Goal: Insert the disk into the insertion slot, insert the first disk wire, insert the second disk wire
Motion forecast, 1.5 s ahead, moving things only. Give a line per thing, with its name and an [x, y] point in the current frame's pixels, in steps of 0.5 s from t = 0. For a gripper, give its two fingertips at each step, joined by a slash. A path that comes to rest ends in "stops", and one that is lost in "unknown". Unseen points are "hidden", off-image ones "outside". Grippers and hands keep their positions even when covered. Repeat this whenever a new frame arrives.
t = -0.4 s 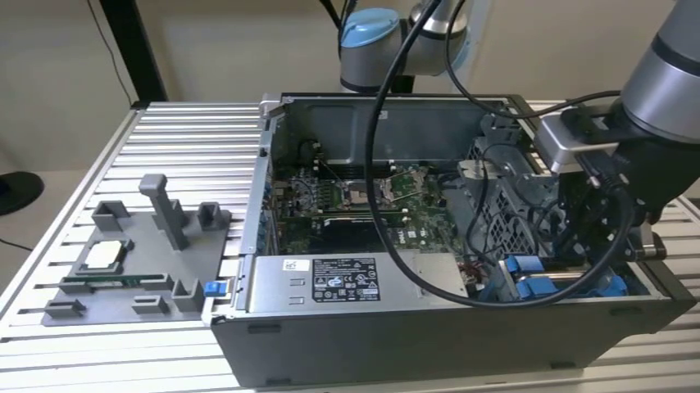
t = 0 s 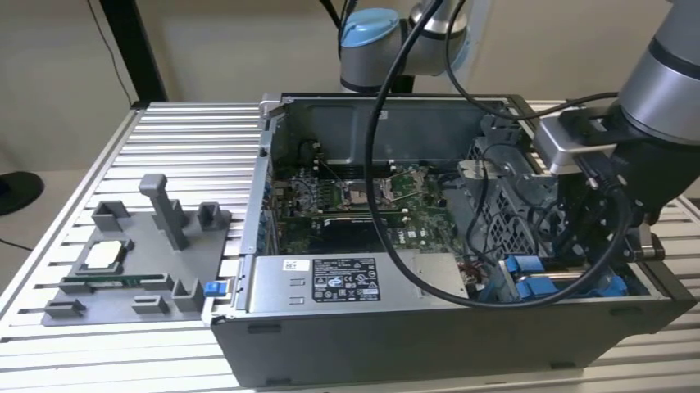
gripper: [565, 252]/[565, 252] [563, 254]/[563, 254] [550, 217]/[588, 283] [555, 209]/[596, 275]

